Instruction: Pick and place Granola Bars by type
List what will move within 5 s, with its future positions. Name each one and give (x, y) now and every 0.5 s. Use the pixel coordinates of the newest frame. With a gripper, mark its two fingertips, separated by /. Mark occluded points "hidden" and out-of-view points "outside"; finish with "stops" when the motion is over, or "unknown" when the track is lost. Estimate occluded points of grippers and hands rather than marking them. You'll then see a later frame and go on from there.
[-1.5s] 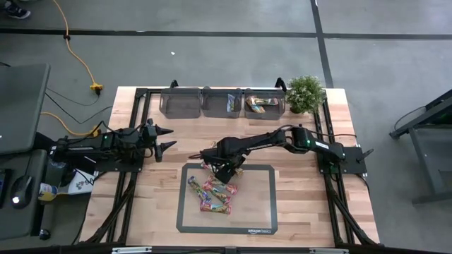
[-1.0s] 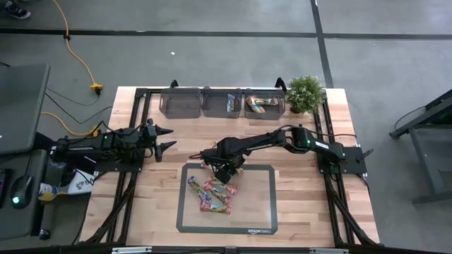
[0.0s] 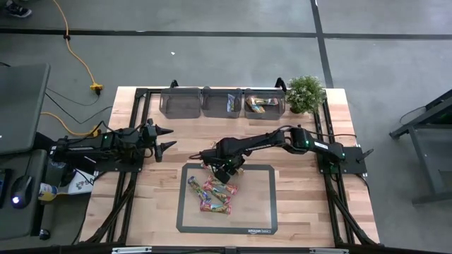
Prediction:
orange granola bar: (231, 166) (218, 157) (206, 149) (192, 139) (179, 115) (202, 71) (240, 47) (259, 61) (263, 74) (264, 83) (263, 91)
robot's right gripper: (235, 170)/(237, 168) (233, 165)/(235, 162) (211, 148)/(213, 145) (183, 144)/(185, 140) (175, 124)/(177, 120) (197, 74)/(201, 71) (242, 57)/(246, 56) (265, 67)/(268, 64) (268, 83)/(269, 80) (268, 92)/(269, 89) (270, 101)/(271, 98)

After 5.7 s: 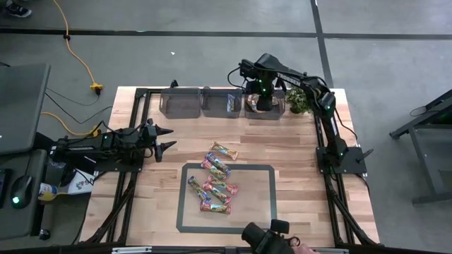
robot's right gripper: (269, 103)/(269, 100) (268, 104)/(268, 101) (267, 105)/(268, 102) (267, 106)/(268, 100) (247, 108)/(249, 102) (216, 123)/(216, 120) (212, 138)/(214, 131) (226, 148)/(229, 141) (224, 144)/(226, 137) (222, 144)/(225, 136) (219, 153)/(223, 143)

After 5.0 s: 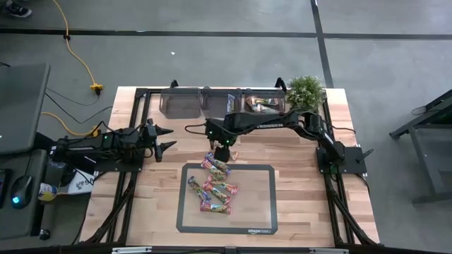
orange granola bar: (225, 151) (225, 151) (225, 151) (225, 151) (225, 151) (225, 151) (224, 151) (224, 150) (223, 149) (211, 149) (192, 154)
robot's right gripper: (219, 153)/(223, 143) (221, 156)/(224, 146) (222, 157)/(226, 148) (222, 158)/(226, 149) (223, 159)/(227, 150) (224, 158)/(227, 151) (225, 157)/(227, 152) (225, 155)/(227, 152) (223, 150)/(225, 147) (211, 153)/(212, 150) (190, 159)/(191, 156)

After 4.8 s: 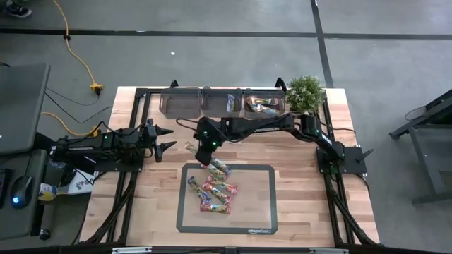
orange granola bar: (198, 150) (193, 136) (194, 110) (205, 80) (229, 56) (256, 54) (265, 79) (265, 94) (263, 102) stops
robot's right gripper: (196, 156)/(197, 154) (181, 156)/(181, 154) (183, 126)/(182, 122) (202, 89)/(203, 85) (229, 59)/(232, 56) (261, 60)/(264, 58) (265, 80)/(268, 78) (267, 90)/(267, 87) (266, 101)/(266, 98) (267, 105)/(267, 102) (267, 107)/(267, 103)

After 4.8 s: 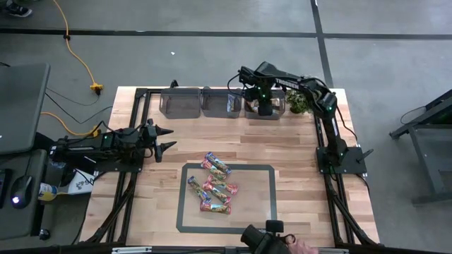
robot's right gripper: (267, 106)/(267, 104) (266, 107)/(267, 101) (255, 104)/(258, 98) (227, 104)/(230, 99) (205, 124)/(206, 118) (216, 162)/(216, 155) (217, 165)/(221, 154) (213, 162)/(218, 152) (212, 165)/(218, 154) (216, 164)/(222, 154) (218, 161)/(225, 152)

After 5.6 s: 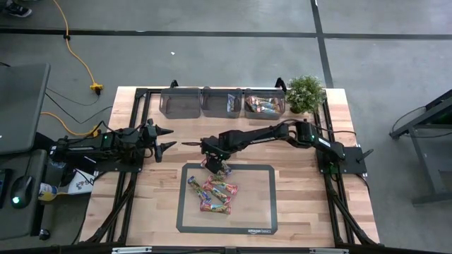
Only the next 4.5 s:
blue granola bar: (219, 163) (219, 163) (219, 163) (219, 163) (219, 163) (218, 163) (215, 163) (214, 163) (210, 160) (198, 157)
robot's right gripper: (218, 162)/(225, 153) (215, 164)/(222, 155) (215, 165)/(222, 156) (216, 164)/(221, 158) (216, 163)/(220, 159) (215, 162)/(218, 159) (205, 162)/(208, 159) (206, 161)/(207, 159) (202, 158)/(203, 156) (189, 155)/(190, 154)

